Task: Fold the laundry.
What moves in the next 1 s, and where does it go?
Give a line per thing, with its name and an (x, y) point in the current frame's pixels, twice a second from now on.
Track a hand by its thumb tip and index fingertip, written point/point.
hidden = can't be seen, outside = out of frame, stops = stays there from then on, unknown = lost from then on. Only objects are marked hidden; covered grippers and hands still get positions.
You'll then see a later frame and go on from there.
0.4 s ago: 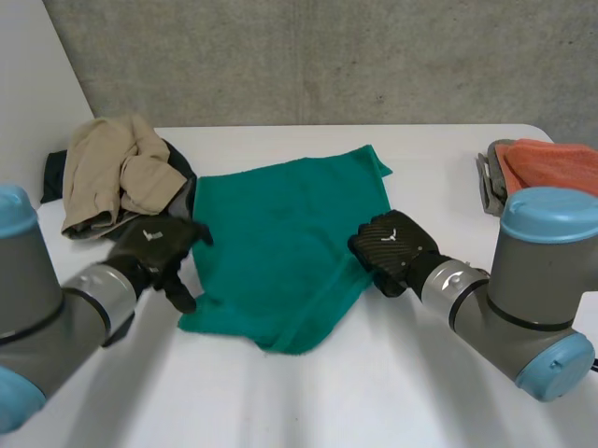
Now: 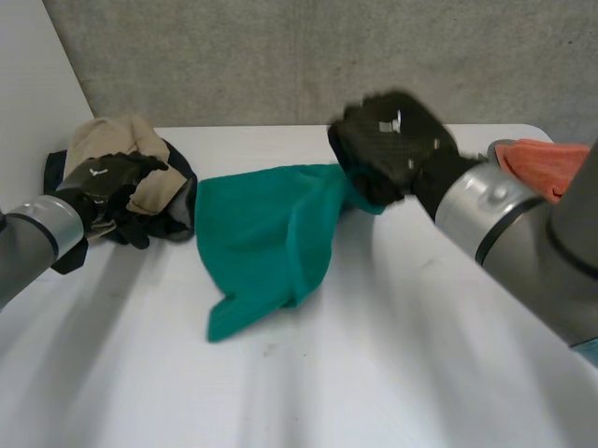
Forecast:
teal towel: (276, 233) (276, 187) (338, 198)
left robot hand: (142, 245)/(165, 167) (204, 243)/(224, 193) (159, 196)/(168, 161)
right robot hand: (355, 182)/(342, 163) (238, 33)/(227, 14) (399, 26)/(393, 10)

